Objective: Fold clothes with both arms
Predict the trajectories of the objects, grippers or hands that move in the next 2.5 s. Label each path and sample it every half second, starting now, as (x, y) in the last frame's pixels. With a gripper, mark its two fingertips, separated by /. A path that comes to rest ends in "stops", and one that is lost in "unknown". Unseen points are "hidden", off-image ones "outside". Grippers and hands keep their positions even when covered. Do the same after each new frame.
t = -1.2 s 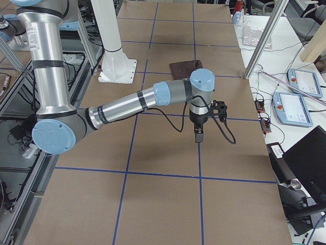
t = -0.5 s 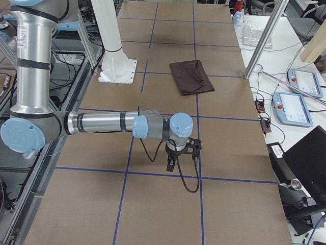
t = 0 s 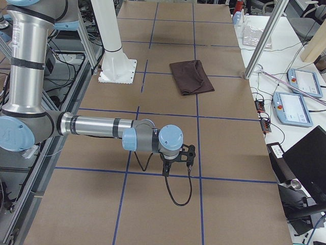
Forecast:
robot's right gripper: (170, 153)/(167, 171) (173, 151)/(170, 169) (175, 145)/(172, 164) stops

